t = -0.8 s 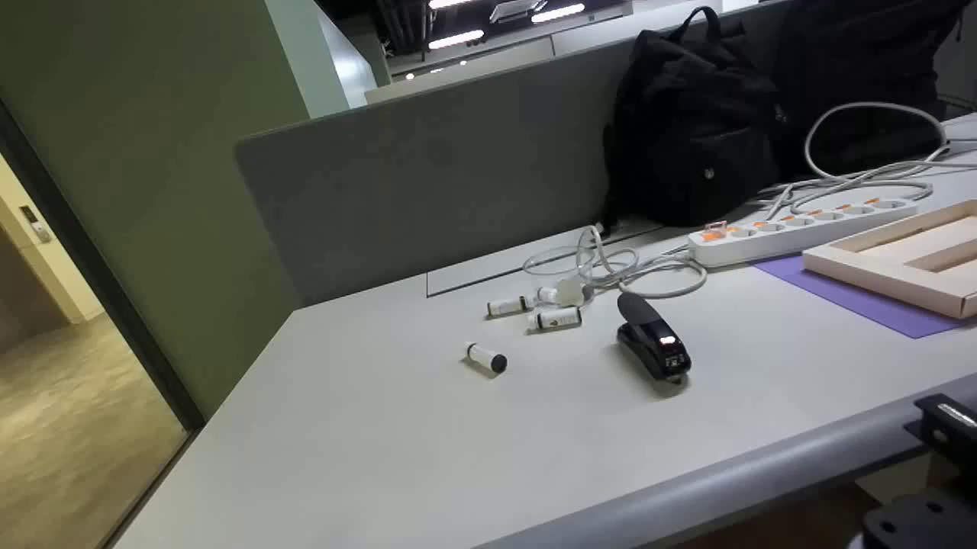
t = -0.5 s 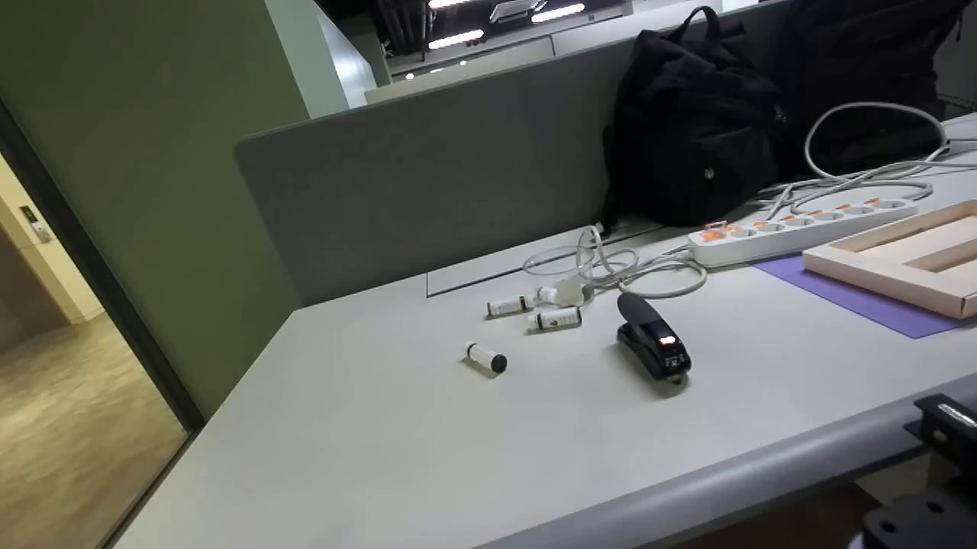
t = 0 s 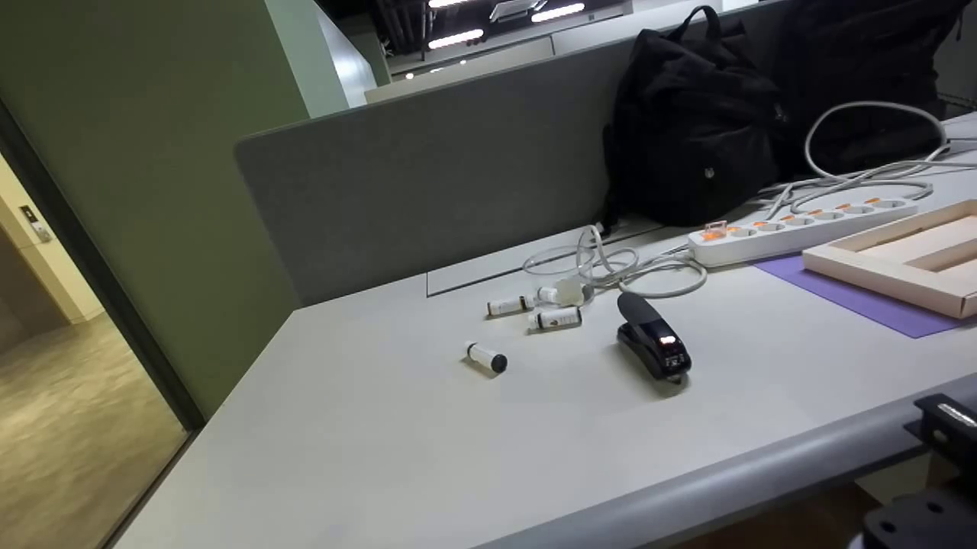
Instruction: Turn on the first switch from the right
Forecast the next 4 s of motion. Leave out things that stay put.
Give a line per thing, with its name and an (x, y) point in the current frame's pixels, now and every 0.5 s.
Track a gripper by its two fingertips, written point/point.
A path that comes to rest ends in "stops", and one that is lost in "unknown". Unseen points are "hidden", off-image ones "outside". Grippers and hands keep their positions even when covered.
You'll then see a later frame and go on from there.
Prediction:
robot gripper: outside outside outside (864, 98)/(927, 104) (870, 158)/(895, 158) (863, 189)/(872, 188) (849, 180)/(867, 183) (834, 161)/(867, 168) (818, 142)/(867, 154)

